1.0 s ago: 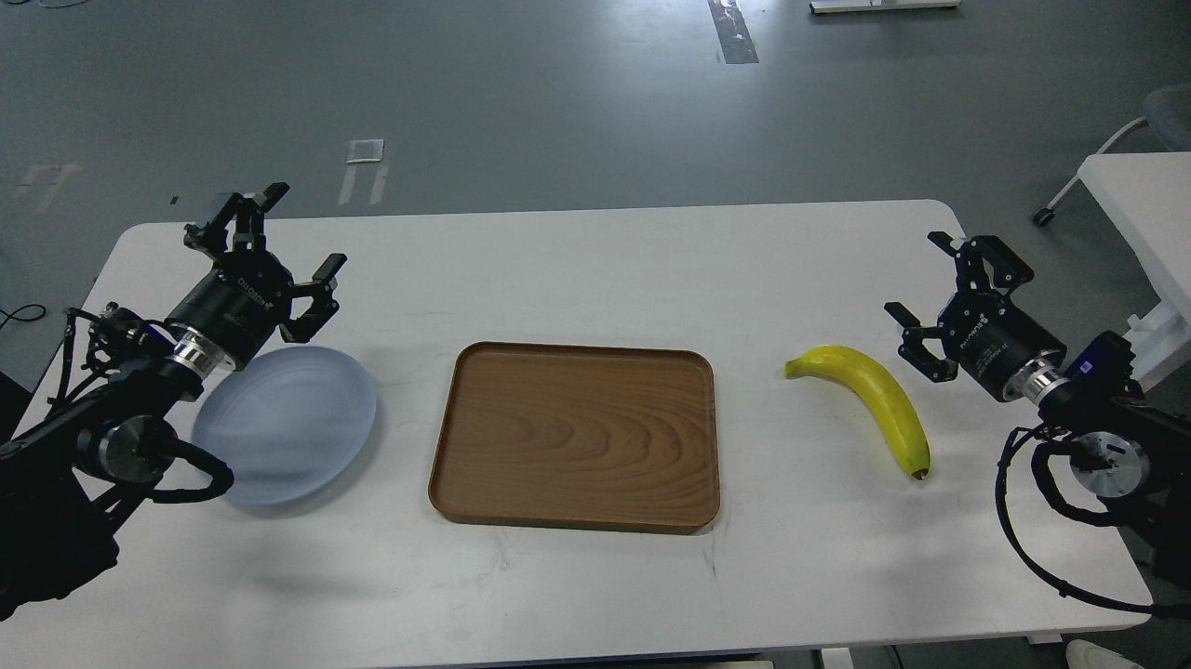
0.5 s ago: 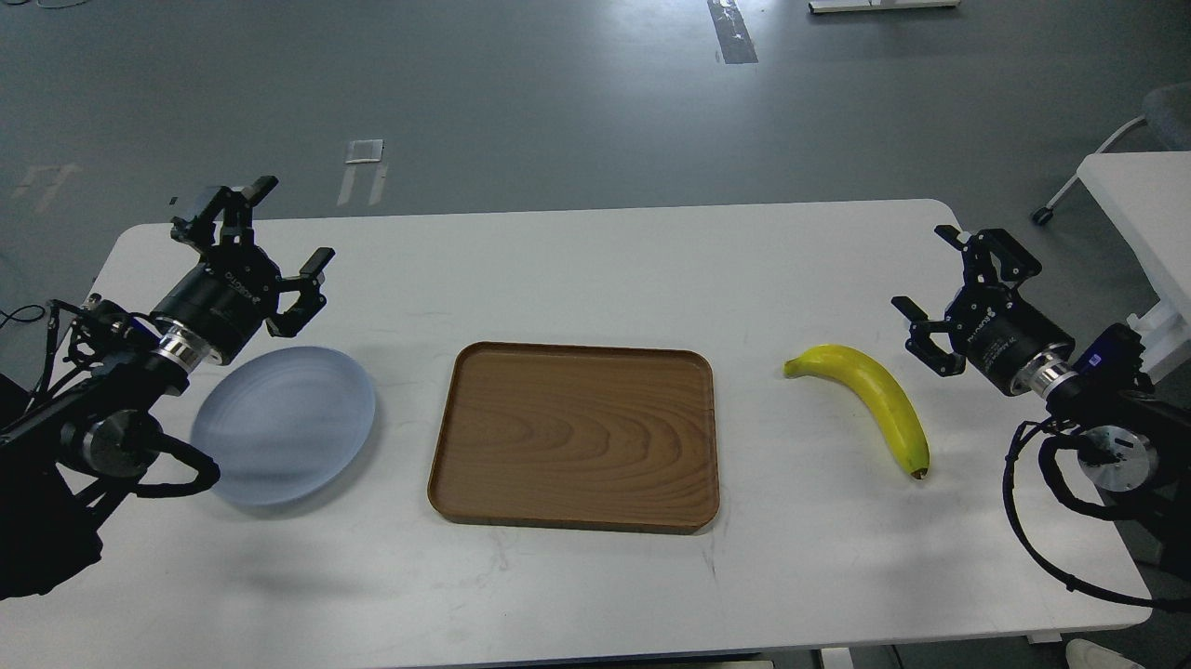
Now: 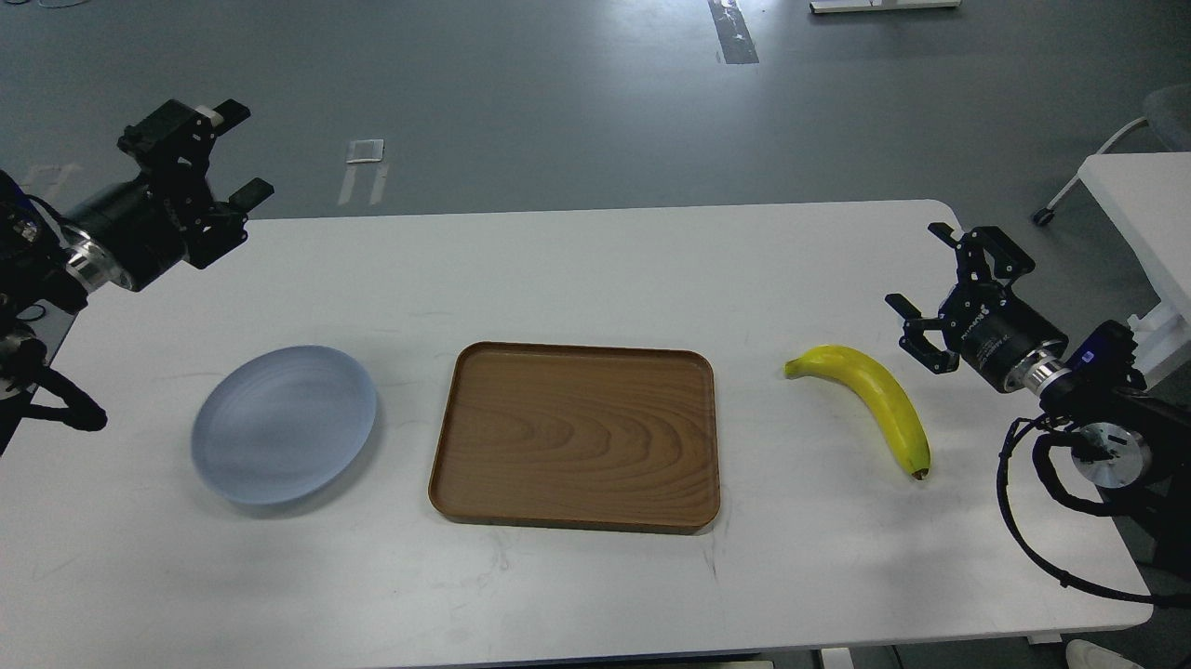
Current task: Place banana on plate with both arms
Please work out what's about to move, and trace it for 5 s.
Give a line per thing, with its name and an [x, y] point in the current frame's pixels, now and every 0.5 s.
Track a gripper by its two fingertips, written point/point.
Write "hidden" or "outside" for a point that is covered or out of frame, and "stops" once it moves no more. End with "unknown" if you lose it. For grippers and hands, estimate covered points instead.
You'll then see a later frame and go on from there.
light blue plate: [285, 426] [285, 426] [285, 426] [285, 426] [301, 422] [385, 403] [470, 384] [544, 411] [572, 423] [582, 425] [583, 426]
robot's left gripper: [234, 101]/[258, 173] [299, 311]/[242, 302] [218, 392]/[153, 381] [226, 413]/[182, 412] [205, 422]/[205, 422] [230, 371]/[230, 371] [403, 307]/[403, 307] [478, 356]/[478, 356] [515, 368]/[515, 368] [547, 358]/[495, 341] [405, 82]/[408, 155]
robot's right gripper: [940, 226]/[896, 291] [936, 220]/[892, 285] [933, 223]/[890, 289] [932, 224]/[889, 290] [932, 225]/[889, 291] [933, 227]/[891, 293] [938, 226]/[895, 292] [950, 229]/[907, 295] [950, 235]/[908, 300] [959, 234]/[916, 300] [919, 205]/[925, 266]

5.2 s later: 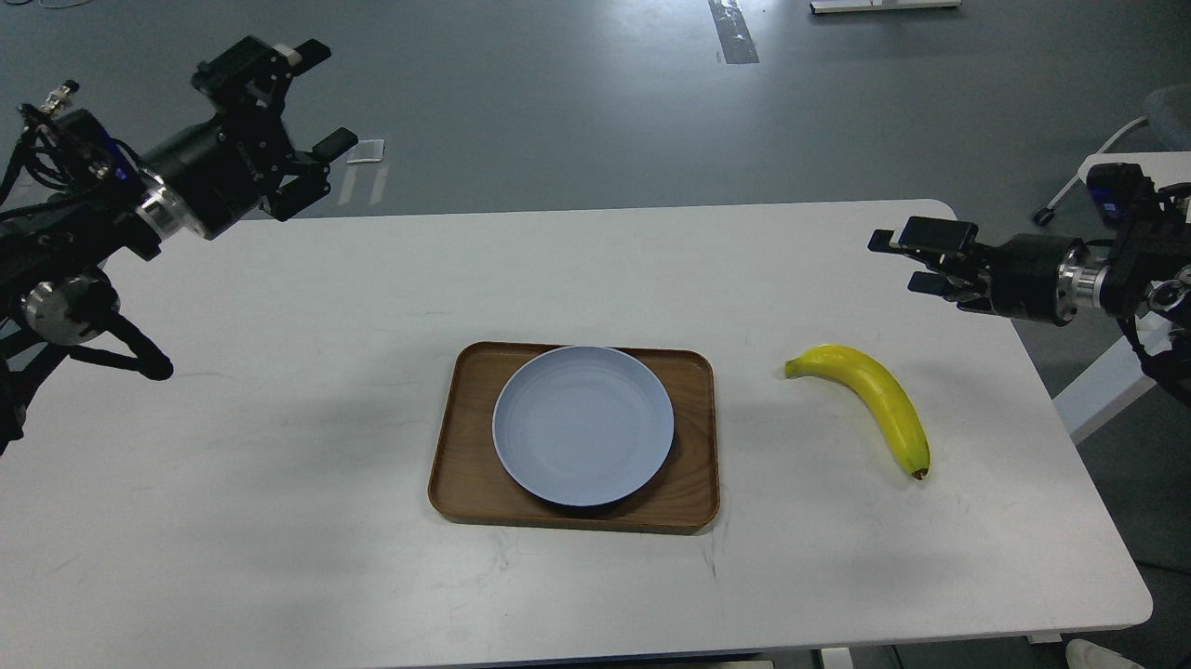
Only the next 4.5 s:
yellow banana: [873, 396] [873, 396] [871, 397] [846, 369] [743, 338] [631, 358] [618, 362] [615, 384] [609, 396] [605, 405]
robot's left gripper: [291, 32]/[329, 116] [240, 90]/[292, 166] [255, 100]/[307, 175] [253, 99]/[305, 173] [249, 95]/[303, 169] [247, 91]/[302, 166] [244, 89]/[299, 165] [237, 85]/[293, 161] [233, 84]/[289, 160] [241, 97]/[296, 171]
robot's right gripper: [873, 246]/[910, 284] [857, 369]/[917, 357] [853, 393]/[895, 380] [860, 390]/[869, 387] [702, 341]/[711, 336] [632, 361]/[643, 356] [615, 362]/[628, 359] [609, 390]/[634, 385] [601, 391]/[657, 381] [624, 224]/[661, 266]

